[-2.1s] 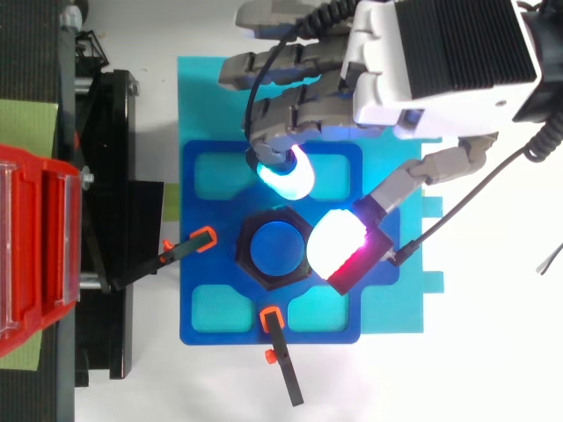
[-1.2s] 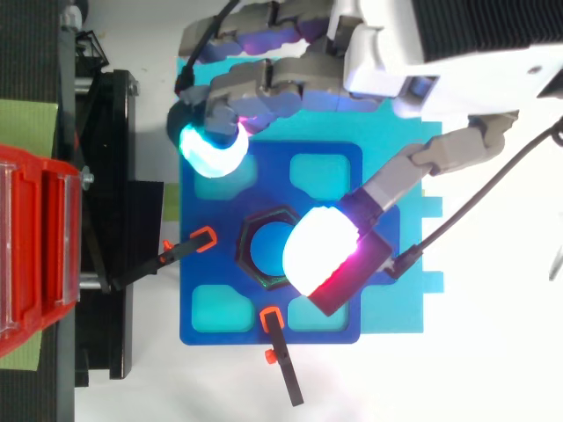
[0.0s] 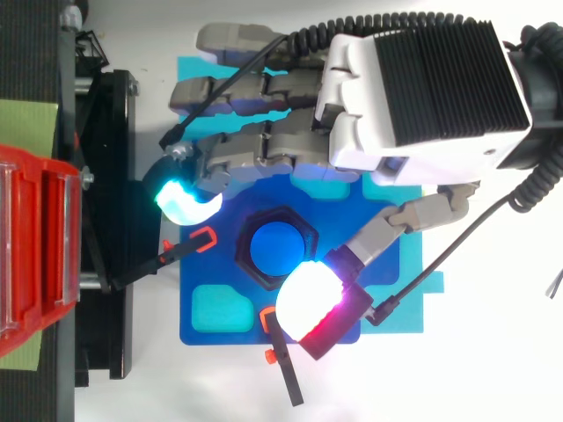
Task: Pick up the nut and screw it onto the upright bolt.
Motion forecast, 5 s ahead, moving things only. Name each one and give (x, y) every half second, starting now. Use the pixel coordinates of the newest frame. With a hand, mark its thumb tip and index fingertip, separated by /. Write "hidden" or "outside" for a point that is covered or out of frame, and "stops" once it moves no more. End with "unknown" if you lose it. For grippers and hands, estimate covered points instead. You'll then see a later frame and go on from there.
robot hand with glowing fingertips: (291, 320)/(190, 214) (295, 318)/(199, 218) (300, 317)/(217, 227) (302, 310)/(230, 222) (305, 296)/(243, 210) (312, 276)/(257, 192) (308, 269)/(226, 173) (297, 311)/(197, 207) (298, 336)/(195, 235) (301, 343)/(205, 246) (302, 350)/(205, 254)

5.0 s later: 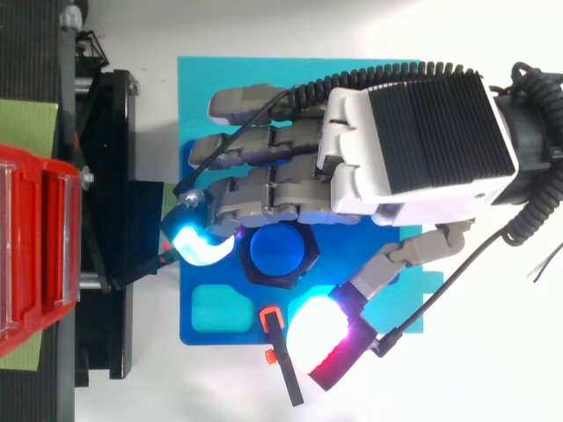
robot hand with glowing fingertips: (302, 350)/(205, 254) (304, 353)/(216, 263) (306, 341)/(218, 259) (308, 329)/(220, 255) (312, 296)/(234, 226) (315, 277)/(265, 195) (310, 286)/(236, 198) (298, 316)/(219, 227) (290, 334)/(211, 246) (290, 331)/(215, 246) (290, 320)/(218, 242)

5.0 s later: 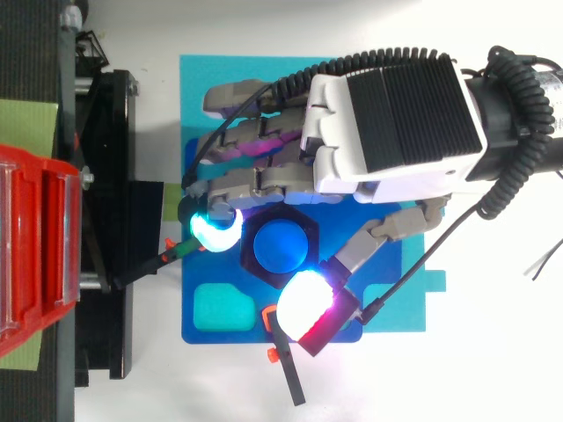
robot hand with glowing fingertips: (290, 320)/(218, 242) (293, 317)/(219, 240) (298, 320)/(219, 242) (302, 315)/(219, 241) (305, 309)/(219, 240) (305, 309)/(218, 239) (309, 306)/(219, 227) (317, 297)/(223, 196) (325, 288)/(228, 165) (425, 195)/(343, 63) outside

